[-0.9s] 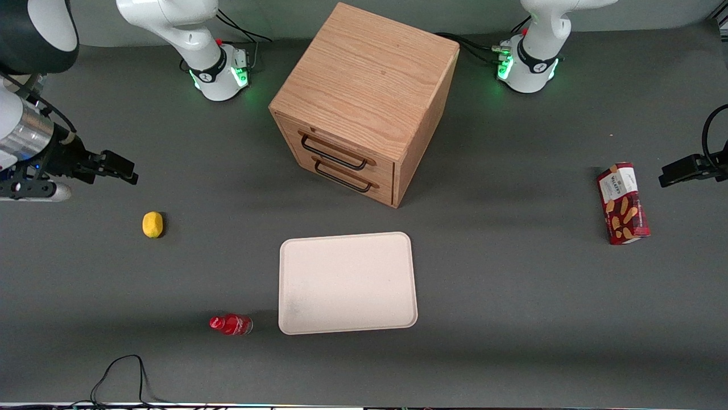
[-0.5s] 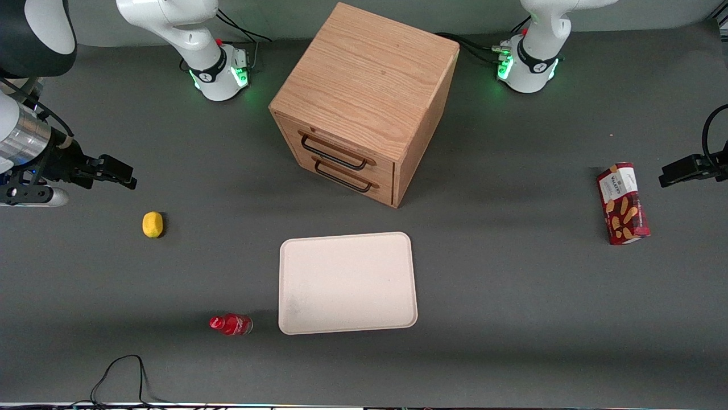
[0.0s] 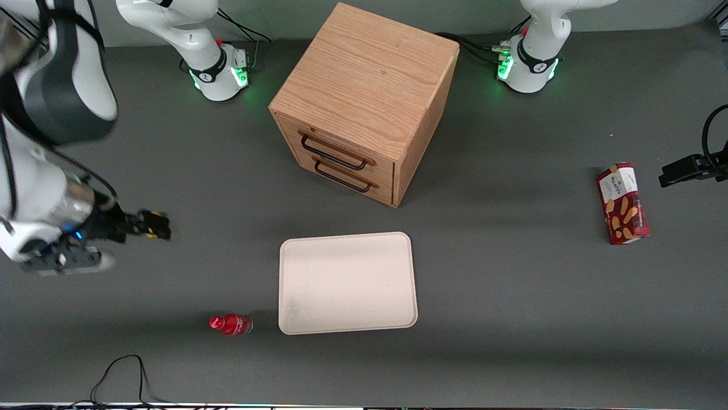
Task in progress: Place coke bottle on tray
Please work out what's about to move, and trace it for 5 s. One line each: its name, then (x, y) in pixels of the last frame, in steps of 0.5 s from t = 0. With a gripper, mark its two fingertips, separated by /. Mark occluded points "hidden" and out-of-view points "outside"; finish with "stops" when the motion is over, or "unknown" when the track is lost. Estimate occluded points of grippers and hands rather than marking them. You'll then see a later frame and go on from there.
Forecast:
red coke bottle: (233, 325) (233, 325) (233, 325) (233, 325) (234, 325) (233, 319) (224, 297) (253, 282) (293, 287) (298, 298) (300, 299)
gripper: (129, 242)/(170, 238) (182, 309)/(219, 306) (196, 322)/(232, 319) (201, 326)/(235, 322) (209, 326)/(231, 324) (214, 325)/(226, 324) (203, 294)/(215, 292) (229, 278)/(243, 274) (276, 287)/(289, 283) (283, 300)/(294, 296) (278, 306)/(303, 298)

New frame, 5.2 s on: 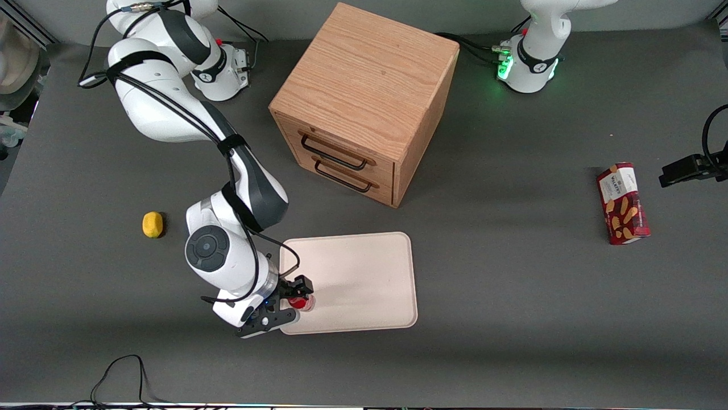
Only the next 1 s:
gripper: (274, 307)/(306, 297) (232, 293)/(270, 284) (131, 217)/(170, 218)

